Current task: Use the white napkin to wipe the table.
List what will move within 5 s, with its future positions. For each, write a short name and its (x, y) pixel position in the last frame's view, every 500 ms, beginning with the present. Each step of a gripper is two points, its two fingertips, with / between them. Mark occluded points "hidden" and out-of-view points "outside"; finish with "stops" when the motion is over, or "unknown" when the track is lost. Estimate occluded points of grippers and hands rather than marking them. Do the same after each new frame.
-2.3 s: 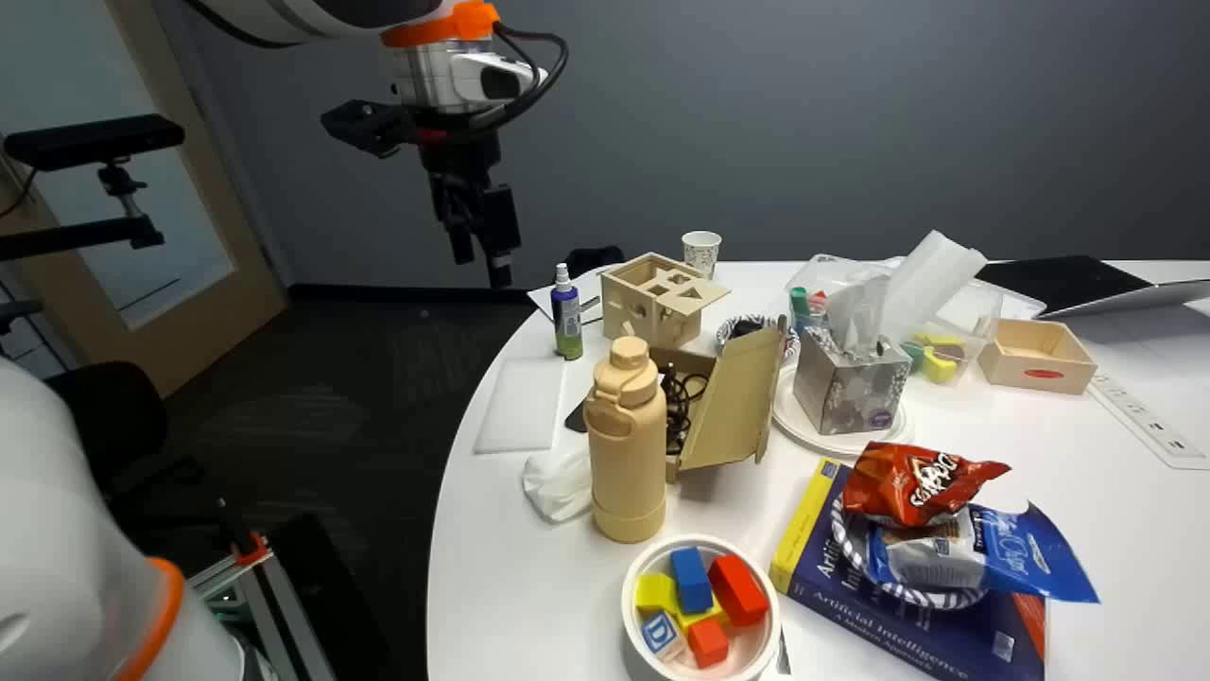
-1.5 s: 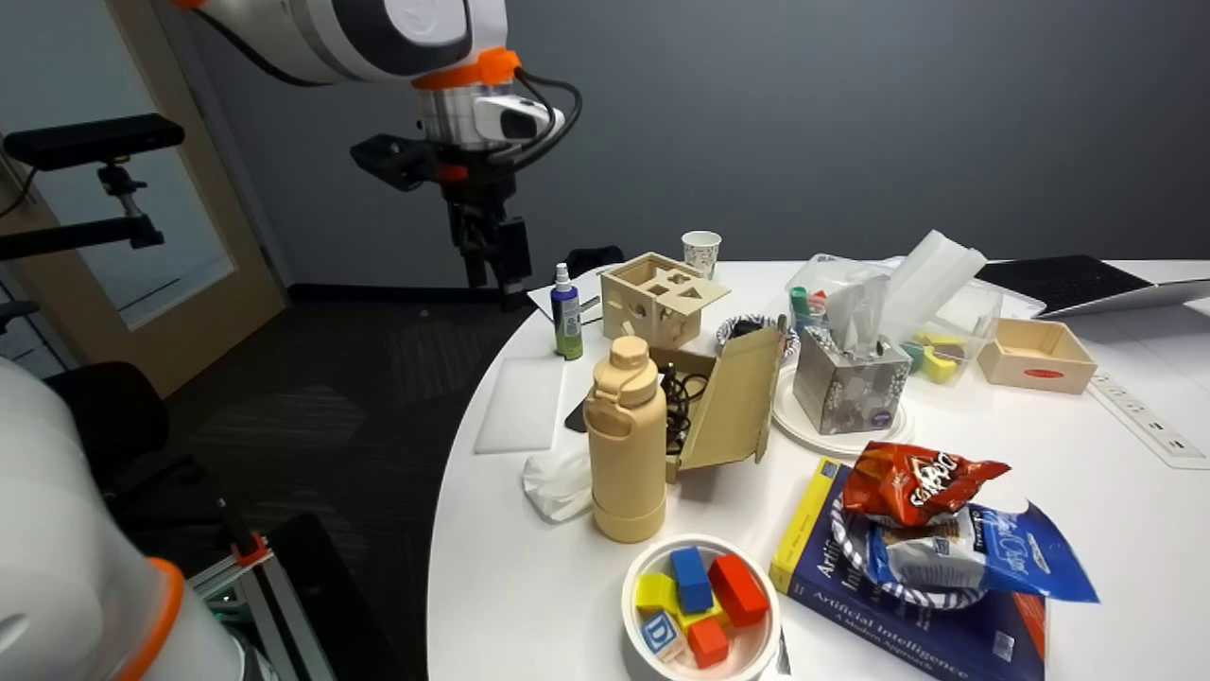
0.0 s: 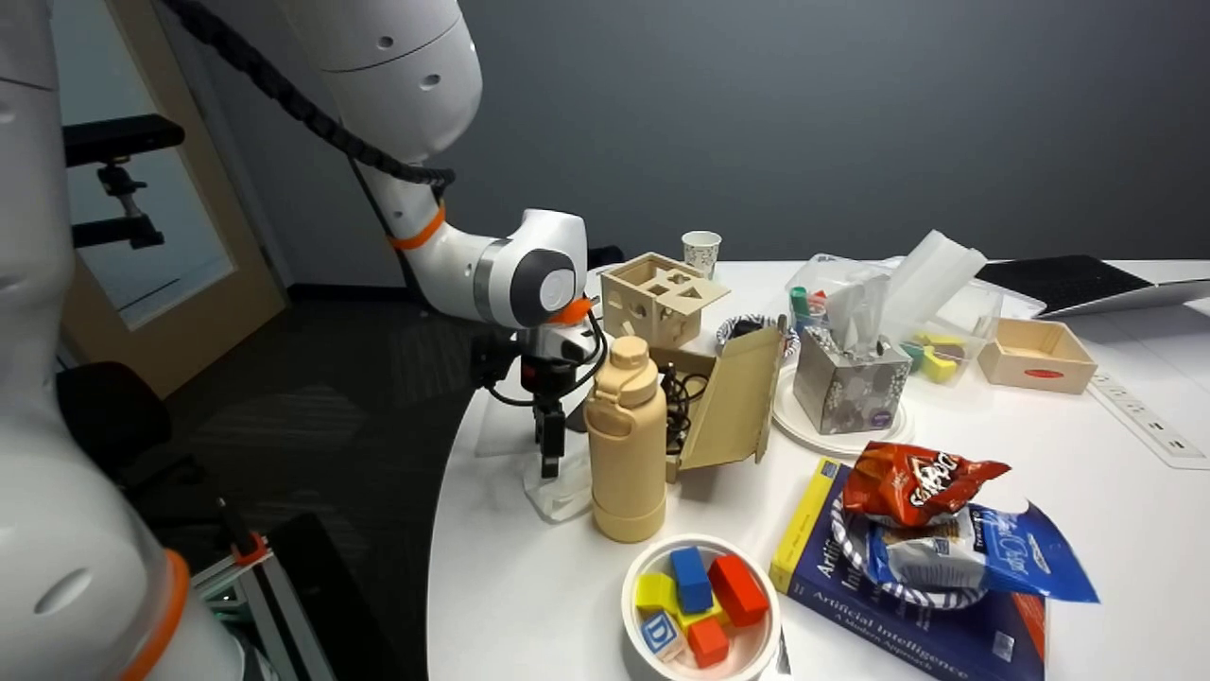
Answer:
white napkin: (560, 484) (560, 486) (560, 488) (558, 480) (556, 473) (554, 462) (526, 441) (510, 467) (494, 493) (490, 509) (509, 504)
gripper: (549, 475)/(541, 444) (556, 481)/(553, 448) (550, 487)/(551, 452) (545, 489)/(548, 460) (544, 481)/(545, 473) (539, 470)/(539, 468) (510, 434)/(510, 432) (497, 453)/(497, 451) (483, 484)/(484, 482) (471, 518)/(473, 515) (500, 520)/(502, 518)

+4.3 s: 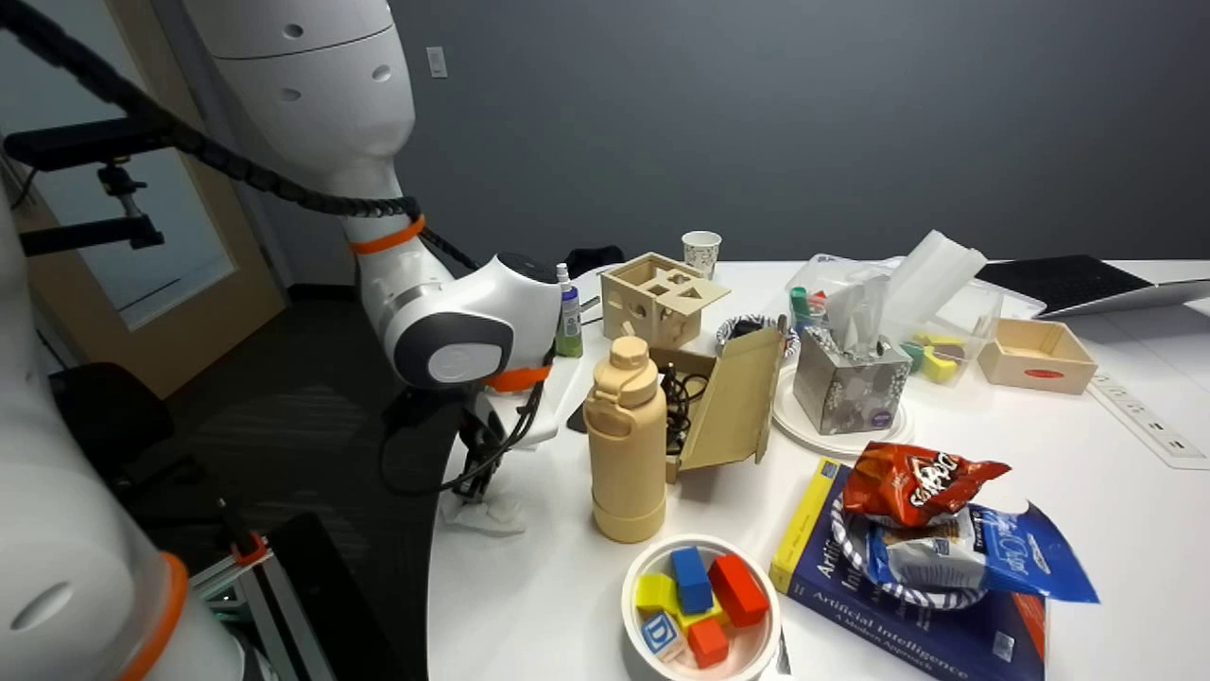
white napkin: (484, 511) (503, 506) (522, 501) (519, 486) (501, 463) (506, 474) (512, 485) (535, 475) (552, 461) (528, 450) (508, 455)
gripper: (470, 508)/(471, 506) (492, 521)/(494, 519) (513, 507)/(515, 504) (510, 466)/(511, 463) (488, 467)/(488, 464) (485, 473)/(486, 471) (494, 483)/(496, 480) (525, 487)/(526, 484) (541, 458)/(541, 456) (518, 445)/(518, 442) (488, 456)/(489, 453)

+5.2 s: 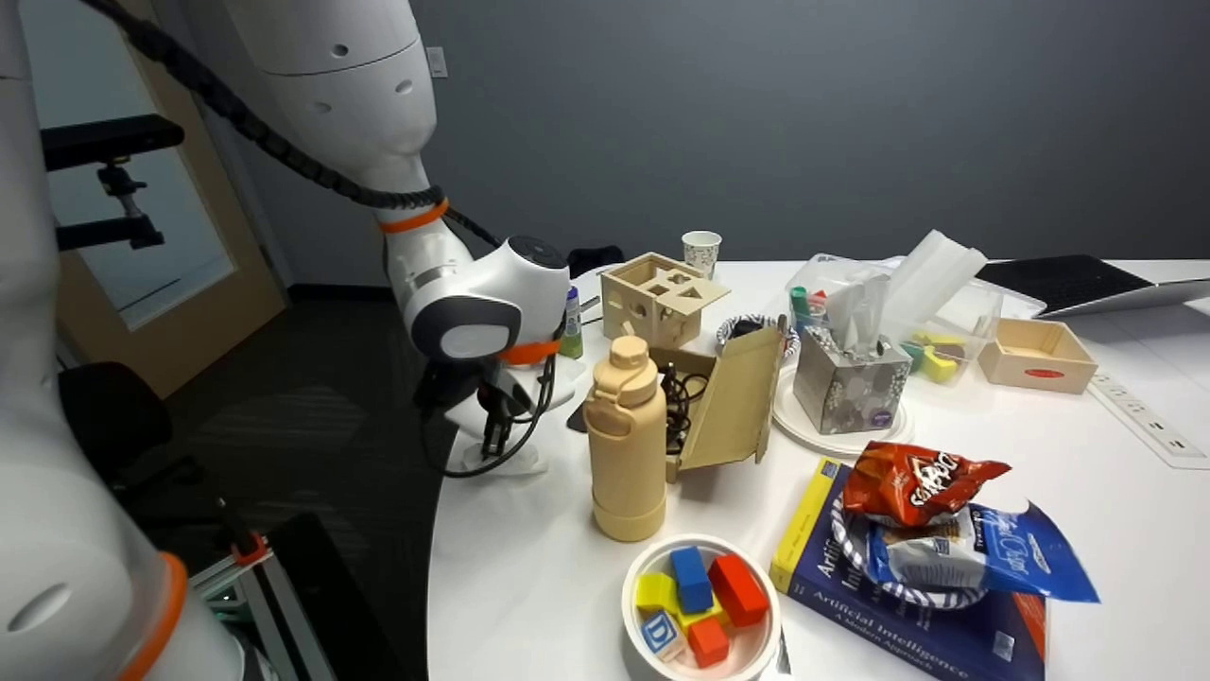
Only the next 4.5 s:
white napkin: (503, 460) (508, 483) (517, 466) (527, 446) (503, 460) (476, 500) (494, 533) (514, 562) stops
gripper: (489, 461)/(490, 459) (494, 481)/(495, 478) (516, 472)/(516, 469) (514, 443)/(514, 441) (489, 463)/(489, 461) (461, 485)/(462, 483) (483, 505)/(485, 503) (507, 524)/(515, 518) (510, 509)/(538, 478) (510, 440)/(529, 396)

